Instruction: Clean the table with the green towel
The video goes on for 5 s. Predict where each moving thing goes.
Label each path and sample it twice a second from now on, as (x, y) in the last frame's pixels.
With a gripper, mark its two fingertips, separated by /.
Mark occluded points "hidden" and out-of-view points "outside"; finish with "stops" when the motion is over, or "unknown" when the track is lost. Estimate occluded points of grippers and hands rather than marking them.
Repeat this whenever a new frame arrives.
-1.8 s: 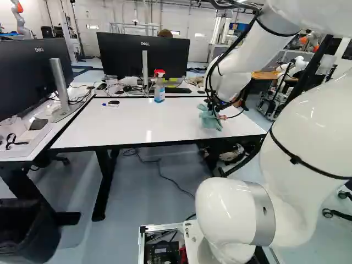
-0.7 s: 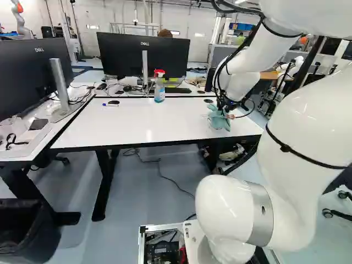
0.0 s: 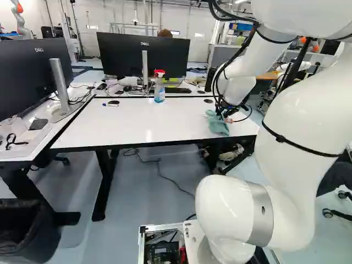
green towel: (217, 123) (217, 125) (218, 127) (218, 128) (218, 129) (219, 128) (220, 126) (217, 122) (212, 118) (209, 119) (206, 120)
robot's right gripper: (218, 116)/(221, 117) (218, 117)/(221, 118) (217, 119)/(221, 120) (217, 122)/(220, 123) (216, 126)/(220, 127) (219, 126)/(223, 127) (221, 122)/(224, 124) (217, 118)/(220, 119) (212, 114)/(215, 115) (206, 114)/(209, 114) (204, 117)/(207, 118)

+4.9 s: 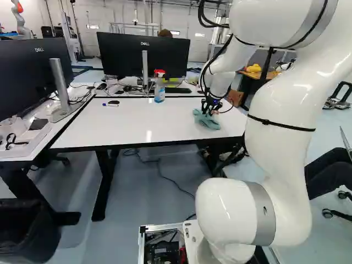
green towel: (206, 119) (207, 124) (211, 127) (217, 131) (220, 130) (219, 125) (214, 121) (209, 119) (205, 118) (203, 119) (207, 123)
robot's right gripper: (204, 116)/(207, 117) (204, 120)/(207, 121) (208, 125)/(211, 126) (216, 127)/(219, 128) (222, 126)/(225, 127) (218, 121)/(222, 122) (213, 117)/(217, 118) (207, 114)/(210, 114) (201, 113)/(204, 113) (201, 116)/(205, 117) (205, 120)/(208, 121)

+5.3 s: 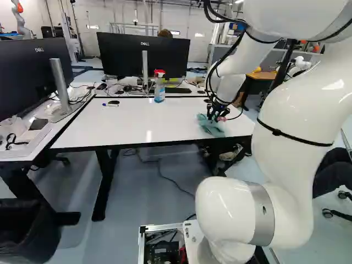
green towel: (211, 125) (210, 126) (204, 125) (198, 127) (196, 128) (195, 125) (196, 116) (199, 113) (205, 113) (207, 115) (209, 117)
robot's right gripper: (209, 122)/(213, 123) (209, 122)/(213, 123) (203, 118)/(206, 119) (196, 120)/(200, 121) (194, 122)/(198, 122) (194, 118)/(198, 119) (193, 110)/(197, 110) (197, 107)/(200, 108) (204, 107)/(208, 107) (206, 108)/(209, 109) (206, 113)/(209, 114)

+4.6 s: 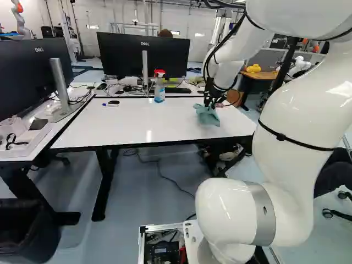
green towel: (207, 115) (209, 117) (212, 120) (214, 120) (214, 121) (213, 123) (213, 124) (215, 122) (212, 118) (207, 116) (205, 118)
robot's right gripper: (206, 109)/(209, 110) (206, 114)/(210, 115) (210, 115)/(214, 115) (214, 114)/(217, 115) (214, 115)/(217, 115) (212, 119)/(216, 120) (212, 121)/(216, 122) (215, 119)/(219, 120) (212, 115)/(215, 116) (205, 113)/(208, 113) (202, 115)/(206, 116)

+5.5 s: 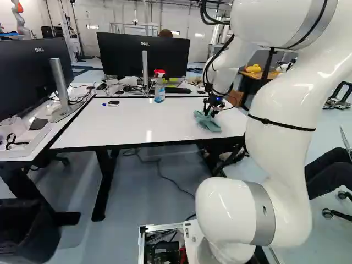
green towel: (207, 122) (213, 123) (216, 120) (211, 118) (207, 115) (204, 116) (205, 119) (207, 123) (205, 124) (198, 122) (192, 124)
robot's right gripper: (205, 119)/(209, 119) (213, 121)/(216, 121) (215, 118)/(219, 119) (212, 114)/(215, 115) (206, 111)/(209, 112) (202, 113)/(205, 113) (203, 117)/(206, 117) (206, 121)/(209, 121) (204, 119)/(207, 119) (196, 115)/(200, 116) (190, 118)/(194, 118)

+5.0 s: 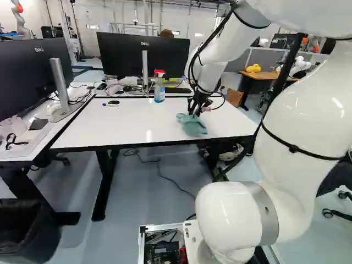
green towel: (192, 124) (193, 124) (195, 123) (197, 122) (204, 119) (209, 118) (210, 119) (210, 120) (212, 122) (215, 125) (219, 124)
robot's right gripper: (190, 118)/(194, 118) (187, 120)/(191, 120) (190, 118)/(193, 118) (196, 115)/(199, 116) (203, 113)/(206, 114) (209, 112)/(212, 112) (209, 114)/(212, 115) (208, 116)/(212, 117) (212, 118)/(216, 119) (216, 122)/(219, 123) (221, 120)/(225, 121)

